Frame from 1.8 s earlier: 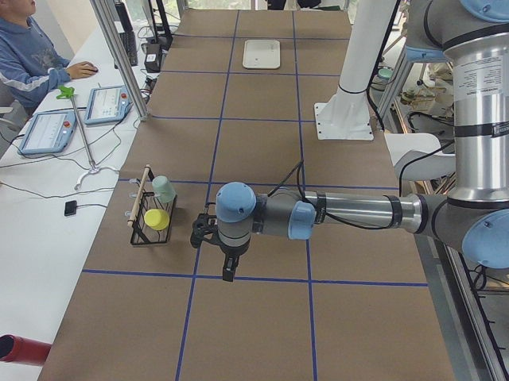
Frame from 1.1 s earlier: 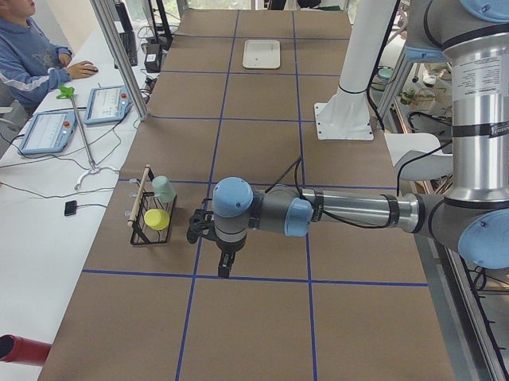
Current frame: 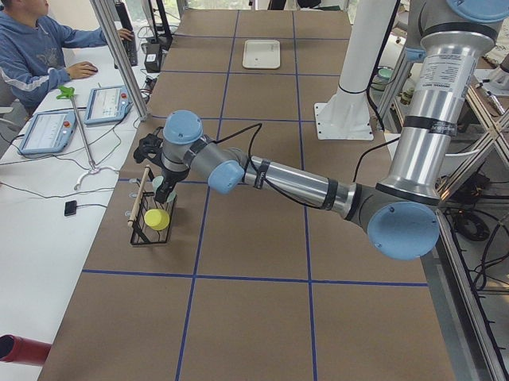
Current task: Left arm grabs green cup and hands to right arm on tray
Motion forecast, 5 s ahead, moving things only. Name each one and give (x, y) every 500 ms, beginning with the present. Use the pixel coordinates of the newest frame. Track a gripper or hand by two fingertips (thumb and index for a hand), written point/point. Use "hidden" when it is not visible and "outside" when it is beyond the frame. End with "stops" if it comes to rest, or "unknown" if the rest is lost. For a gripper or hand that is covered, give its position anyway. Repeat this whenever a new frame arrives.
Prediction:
pale green cup: (163, 189) (163, 189) (163, 189) (163, 189) (163, 189) (163, 189) (163, 189) (163, 189) (159, 186) (156, 182) (161, 169)
human hand (person's left) on the right: (125, 38)/(133, 36) (125, 38)/(133, 36) (123, 39)/(131, 38) (117, 43)/(124, 43) (111, 47)/(117, 48) (108, 51)/(113, 52) stops
robot's left gripper: (164, 205)/(179, 183) (170, 176)/(183, 157) (157, 178)/(169, 160) (153, 185)/(164, 168) (154, 189)/(165, 173) (155, 189)/(167, 173) (156, 191)/(167, 175) (157, 191)/(167, 177) (155, 191)/(164, 179) (149, 185)/(158, 173) (154, 174)/(163, 160)

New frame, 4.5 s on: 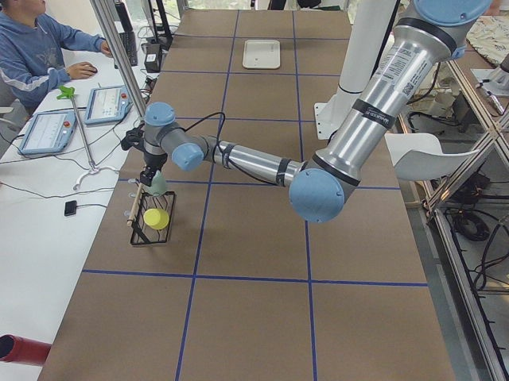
pale green cup: (155, 183) (160, 170) (166, 156) (175, 137) (196, 101) hidden hidden hidden hidden hidden hidden
human hand (person's right) on the left: (88, 64)/(97, 69) (86, 63)/(94, 67) (84, 62)/(91, 65) (80, 61)/(85, 66) (47, 26)/(49, 22) (28, 10)/(27, 2) (24, 14)/(20, 4) (25, 14)/(23, 4) (26, 14)/(25, 4) (27, 14)/(28, 3) (28, 14)/(32, 2)
human hand (person's left) on the right: (106, 53)/(112, 56) (105, 52)/(111, 54) (104, 51)/(110, 53) (102, 49)/(108, 49) (62, 23)/(61, 16) (41, 11)/(35, 1) (38, 13)/(31, 2) (40, 13)/(33, 2) stops
robot's left gripper: (149, 185)/(158, 174) (153, 175)/(162, 162) (158, 159)/(165, 145) (170, 138)/(175, 123) (193, 110)/(196, 94) (214, 77)/(216, 61) (234, 58)/(235, 41) (246, 49)/(247, 32) (256, 46)/(256, 29) (263, 42)/(263, 24) (265, 42)/(265, 24)
robot's right gripper: (252, 6)/outside (252, 6)/outside (251, 6)/(245, 1) (248, 13)/(243, 10) (245, 19)/(241, 20) (245, 22)/(242, 28) (257, 22)/(252, 36) (268, 14)/(263, 35) (270, 7)/(265, 31) stops

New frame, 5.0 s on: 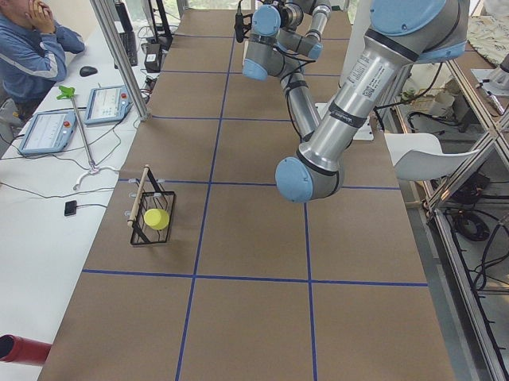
pale green cup: hidden hidden hidden hidden hidden hidden (238, 45) (231, 41) (227, 32) (238, 24) (245, 24)
robot's left gripper: (265, 42)/(265, 24) (267, 40)/(267, 23) (267, 40)/(267, 22) (267, 40)/(267, 22) (259, 40)/(263, 14) (257, 40)/(261, 15) (254, 43)/(258, 18) (245, 58)/(248, 35) (233, 88)/(238, 68) (213, 129)/(220, 111) (200, 175)/(212, 159)
robot's right gripper: (271, 6)/(266, 31) (271, 6)/(266, 30) (270, 8)/(266, 26) (269, 13)/(267, 21) (268, 15)/(268, 16) (259, 19)/(259, 20) (238, 36)/(238, 36) (224, 40)/(224, 40) (225, 31)/(225, 31) (234, 28)/(234, 27) (245, 21)/(245, 21)

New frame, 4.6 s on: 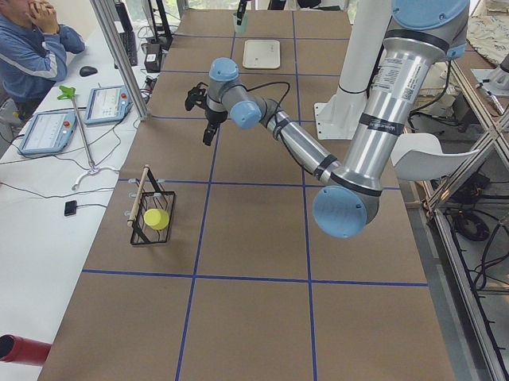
pale green cup: (240, 23) (247, 24) (253, 25) (260, 25) (263, 36) (262, 44) (262, 49) stops
human hand (person's right) on the left: (29, 15)/(34, 5) (32, 15)/(37, 6) (35, 16)/(40, 6) (37, 16)/(43, 7) (39, 17)/(46, 8) (39, 17)/(45, 9) (38, 17)/(44, 9) (37, 17)/(43, 9) (37, 17)/(42, 9) (36, 22)/(36, 16) (34, 28)/(27, 26)
human hand (person's left) on the right: (44, 13)/(38, 3) (45, 13)/(41, 4) (47, 13)/(43, 4) (48, 13)/(45, 5) (51, 14)/(47, 6) (51, 14)/(47, 6) (50, 14)/(46, 6) (48, 15)/(44, 7) (47, 16)/(42, 8) (46, 19)/(40, 12) (45, 24)/(37, 20)
robot's left gripper: (210, 138)/(218, 121) (199, 183)/(212, 167) (202, 222)/(213, 201) (216, 262)/(224, 236) (227, 267)/(231, 239) (227, 268)/(231, 241) (227, 269)/(231, 242) (226, 269)/(230, 241) (227, 269)/(231, 241) (228, 271)/(233, 244) (233, 278)/(239, 250)
robot's right gripper: (237, 26)/(237, 26) (247, 21)/(247, 21) (251, 23)/(251, 23) (258, 27)/(258, 26) (263, 40)/(263, 40) (263, 49)/(263, 49) (261, 50)/(261, 50) (259, 48)/(259, 42) (254, 28)/(253, 20) (251, 7)/outside (255, 5)/outside

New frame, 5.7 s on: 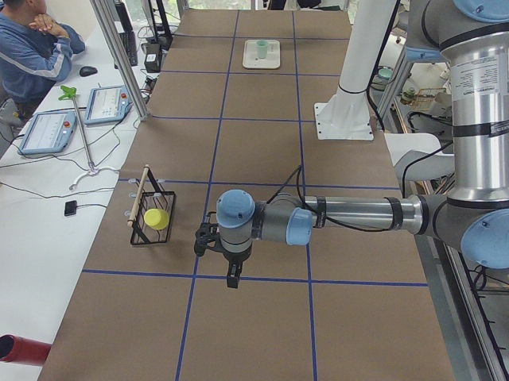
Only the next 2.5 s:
human hand (person's right) on the left: (37, 26)/(30, 25) (37, 26)/(31, 24) (38, 26)/(31, 23) (32, 31)/(28, 24) (24, 39)/(25, 28) (27, 44)/(29, 34)
human hand (person's left) on the right: (46, 22)/(38, 17) (45, 21)/(37, 17) (44, 20)/(35, 16) (36, 22)/(27, 21) (28, 28)/(20, 31) (30, 32)/(23, 36)

